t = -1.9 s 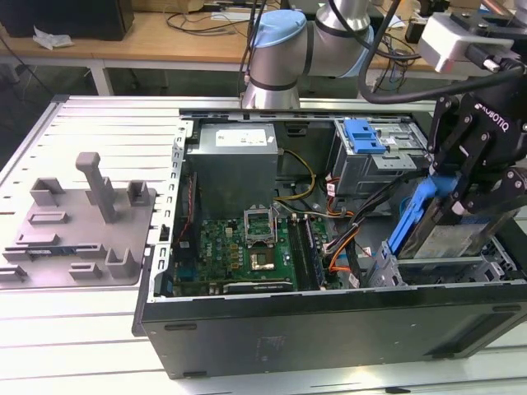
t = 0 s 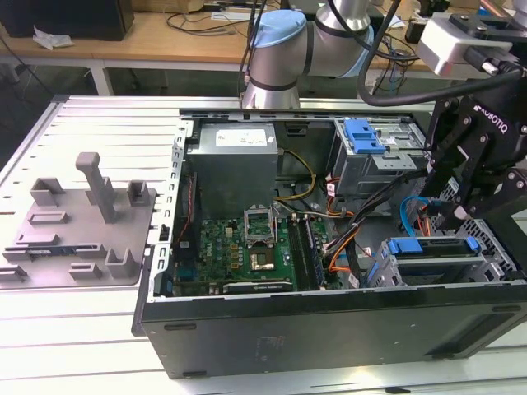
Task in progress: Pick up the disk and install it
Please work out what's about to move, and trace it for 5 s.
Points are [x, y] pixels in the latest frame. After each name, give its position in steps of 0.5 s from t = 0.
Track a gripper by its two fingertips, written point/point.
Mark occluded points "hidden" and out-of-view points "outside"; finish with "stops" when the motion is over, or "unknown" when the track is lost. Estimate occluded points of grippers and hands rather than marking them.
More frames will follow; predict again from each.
gripper: [432, 194]/[450, 222] [431, 193]/[449, 220] [424, 182]/[442, 206] [420, 170]/[437, 192] [426, 164]/[443, 184] [432, 164]/[447, 184] [432, 167]/[446, 187] [434, 169]/[448, 189] [441, 175]/[457, 192] [453, 178]/[471, 194] [446, 172]/[463, 187]

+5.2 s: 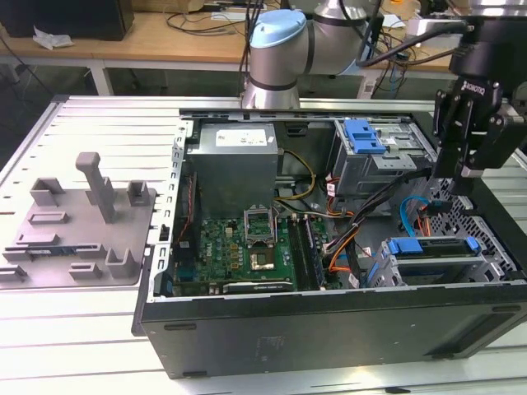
gripper: [446, 175]/[462, 190] [444, 182]/[459, 197] [441, 187]/[455, 202] [441, 192]/[456, 207] [441, 195]/[451, 204] [440, 197]/[449, 206] [439, 199]/[448, 207] [439, 199]/[448, 207] [441, 201]/[446, 205] stops

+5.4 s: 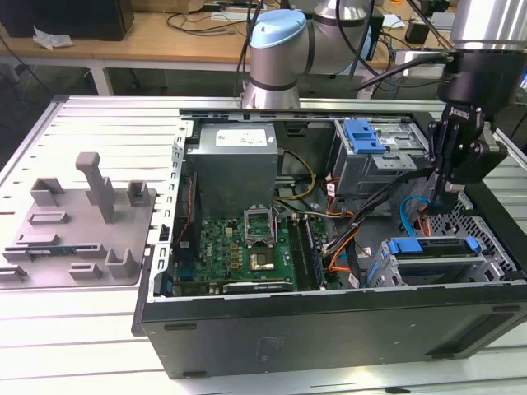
black power connector with orange wires: [436, 209] [442, 211] [447, 213] [456, 218] [461, 222] [461, 224] [459, 227] stops
gripper: [445, 202]/[448, 204] [455, 196]/[458, 199] [455, 198]/[458, 201] [465, 214]/[468, 217] [467, 216]/[470, 220] [466, 216]/[469, 220] [465, 220]/[468, 224] stops

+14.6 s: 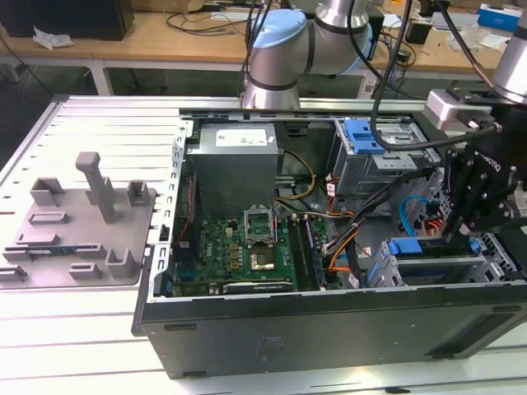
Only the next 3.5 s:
gripper: [454, 234]/[457, 238] [456, 220]/[468, 238] [457, 213]/[474, 234] [457, 213]/[474, 234] [457, 213]/[474, 234] [457, 213]/[474, 234] [458, 212]/[475, 233] [460, 200]/[478, 218]

